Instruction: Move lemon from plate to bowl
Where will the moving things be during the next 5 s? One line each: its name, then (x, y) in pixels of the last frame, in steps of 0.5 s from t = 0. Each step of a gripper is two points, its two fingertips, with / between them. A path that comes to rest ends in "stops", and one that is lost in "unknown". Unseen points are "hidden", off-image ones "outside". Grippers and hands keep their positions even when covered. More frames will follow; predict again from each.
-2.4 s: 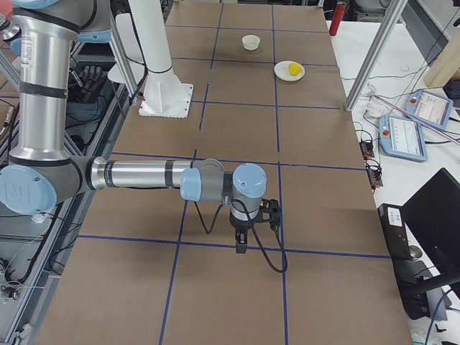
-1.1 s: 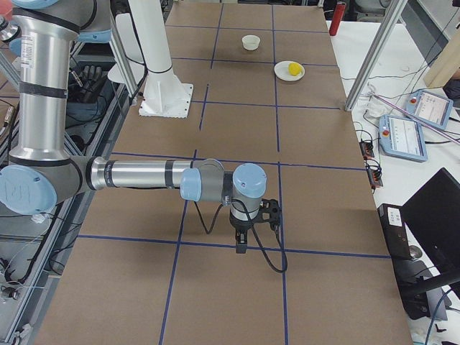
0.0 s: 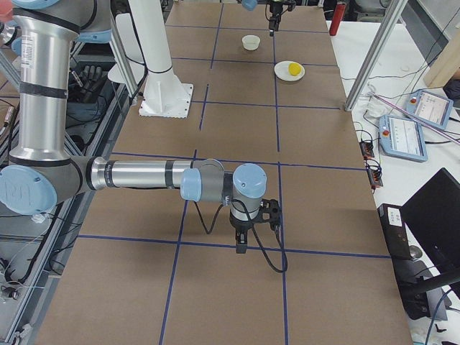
yellow lemon: (295, 69) (295, 69) (295, 69) (295, 69) (294, 69) (294, 69) (294, 69) (291, 66) (276, 50) (263, 38) (252, 31)
right gripper: (272, 36)/(276, 30) (280, 47)/(286, 41) (288, 58)/(296, 52) (293, 66)/(303, 60) (290, 69)/(300, 62) (288, 72)/(298, 64) (287, 73)/(297, 66) (284, 68)/(292, 63) (269, 53)/(276, 47) (256, 41)/(262, 35) (247, 35)/(251, 29)

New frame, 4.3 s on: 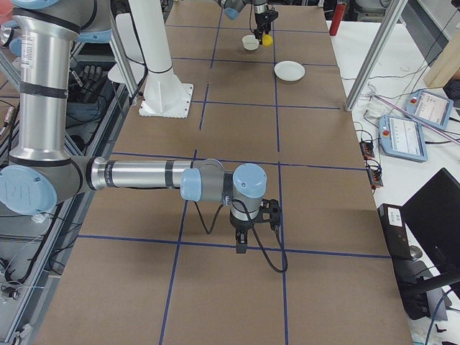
yellow lemon: (267, 40) (256, 33) (251, 33) (250, 36) (249, 39) stops
right gripper: (260, 44)/(267, 37) (250, 37)/(255, 31) (246, 37)/(251, 30) (246, 39)/(250, 33) (246, 41)/(250, 35) outside outside outside outside outside outside

